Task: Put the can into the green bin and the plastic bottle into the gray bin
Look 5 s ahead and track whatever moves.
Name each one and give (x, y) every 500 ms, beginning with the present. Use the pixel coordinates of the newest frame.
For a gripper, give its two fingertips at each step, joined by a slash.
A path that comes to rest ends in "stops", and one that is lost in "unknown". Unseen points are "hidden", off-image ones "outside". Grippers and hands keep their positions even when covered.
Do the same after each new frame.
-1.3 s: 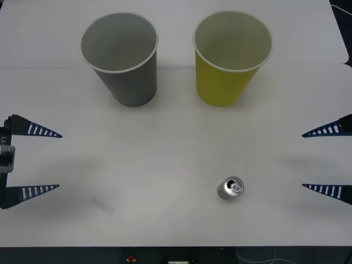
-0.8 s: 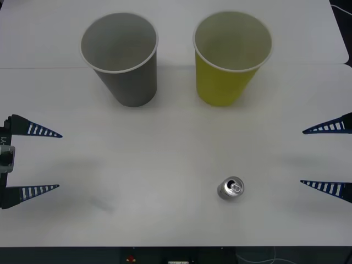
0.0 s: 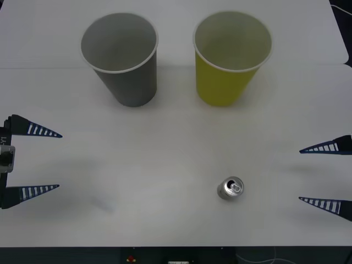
black Pepsi can: (230, 188) (230, 188) (230, 188) (230, 188) (231, 188) (232, 190) (234, 190) (240, 182) (250, 165) (267, 134) (285, 99)
robot's right gripper: (302, 199)/(301, 156) (290, 207)/(288, 166) (267, 209)/(267, 170) (242, 211)/(244, 173) (226, 213)/(229, 175) (226, 201)/(227, 185) (226, 194)/(226, 193) (232, 186)/(232, 185) (240, 169)/(241, 168) (250, 143)/(250, 142) (278, 103)/(278, 103)

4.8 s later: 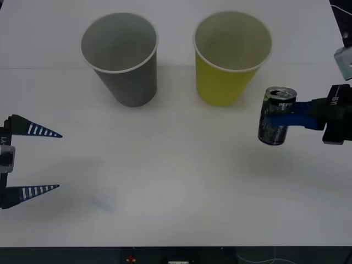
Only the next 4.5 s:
black Pepsi can: (277, 116) (295, 73) (280, 29) (259, 21) hidden hidden (236, 72) stops
robot's right gripper: (267, 118)/(267, 117) (287, 75)/(287, 74) (272, 31)/(273, 31) (251, 22)/(251, 21) (241, 28)/(250, 22) (234, 31)/(256, 15) (256, 49)/(273, 24) (285, 104)/(292, 65) (311, 147)/(311, 102) (330, 172)/(325, 124)

